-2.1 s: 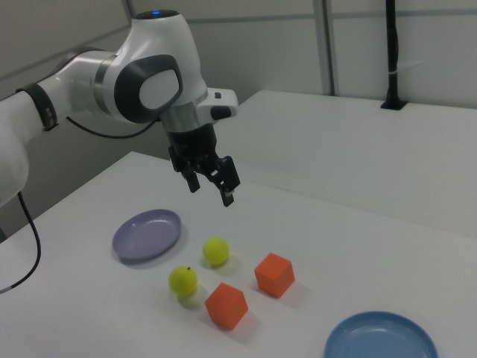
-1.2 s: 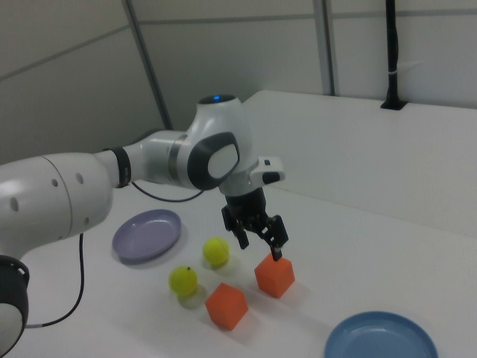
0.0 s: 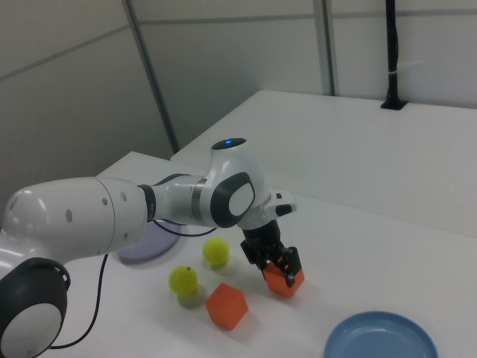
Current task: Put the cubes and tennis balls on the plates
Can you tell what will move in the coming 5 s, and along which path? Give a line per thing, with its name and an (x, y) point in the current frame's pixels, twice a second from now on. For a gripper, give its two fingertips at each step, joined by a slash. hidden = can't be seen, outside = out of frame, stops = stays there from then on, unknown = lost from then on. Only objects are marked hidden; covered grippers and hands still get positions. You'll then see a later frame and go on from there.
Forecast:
orange cube: (283, 277) (333, 294) (365, 313) (371, 335) (374, 347) stops
orange cube: (227, 306) (227, 306) (227, 306) (227, 306) (227, 306) (227, 306) (227, 306) (228, 307) (251, 296) (298, 278) (340, 303)
gripper: (291, 286)/(270, 280) (326, 281)/(305, 273) (383, 336)/(357, 323) (383, 357)/(356, 343) (390, 337)/(349, 316) (288, 275)/(256, 260) (247, 289)/(216, 281) (243, 311)/(213, 305) (252, 315)/(232, 309) (320, 299)/(296, 287) (363, 337)/(341, 314)

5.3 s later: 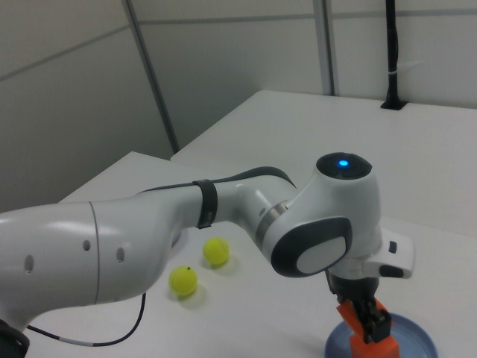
orange cube: (364, 317) (368, 327) (371, 335) stops
yellow tennis ball: (215, 251) (215, 251) (215, 251) (215, 251) (215, 251) (215, 251) (212, 246) (206, 240) (199, 233) (172, 233) (148, 234)
gripper: (369, 341)/(348, 317) (379, 341)/(357, 318) outside/(353, 332) (382, 345)/(350, 314) (324, 275)/(290, 251) (246, 243)/(219, 231) (227, 256)/(204, 247) (227, 257)/(211, 252) (201, 233)/(185, 229) (148, 223)/(132, 222) (154, 229)/(134, 229)

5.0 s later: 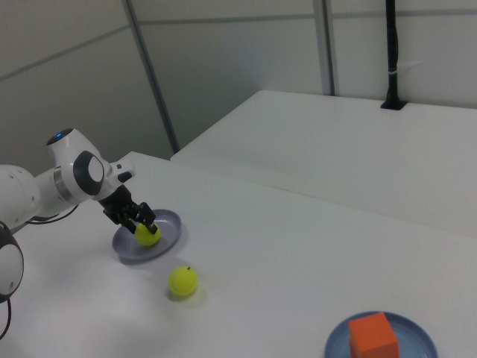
yellow tennis ball: (148, 233) (148, 235) (149, 237) (149, 238) (148, 236) (143, 232) (138, 228) (133, 224) stops
yellow tennis ball with black mark: (183, 280) (183, 280) (183, 280) (185, 282) (183, 278) (169, 262) (154, 245) (147, 236) (151, 239) stops
gripper: (153, 231)/(135, 231) (144, 208)/(121, 206) (188, 255)/(164, 251) (192, 277)/(167, 274) (192, 282)/(175, 280) (192, 260)/(176, 258) (155, 229)/(139, 229) (148, 234)/(132, 235) (151, 218)/(128, 217) (186, 199)/(160, 194) (220, 216)/(192, 202)

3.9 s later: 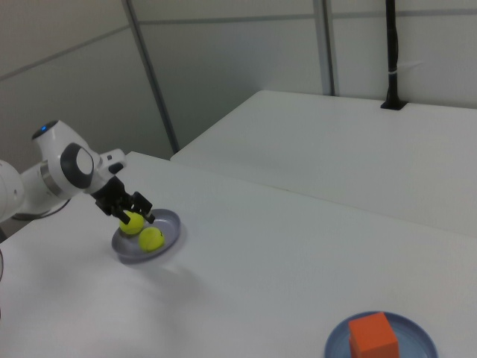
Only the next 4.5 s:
gripper: (151, 221)/(128, 222) (179, 198)/(154, 194) (219, 214)/(192, 201) (212, 226)/(184, 208) (210, 222)/(182, 205) stops

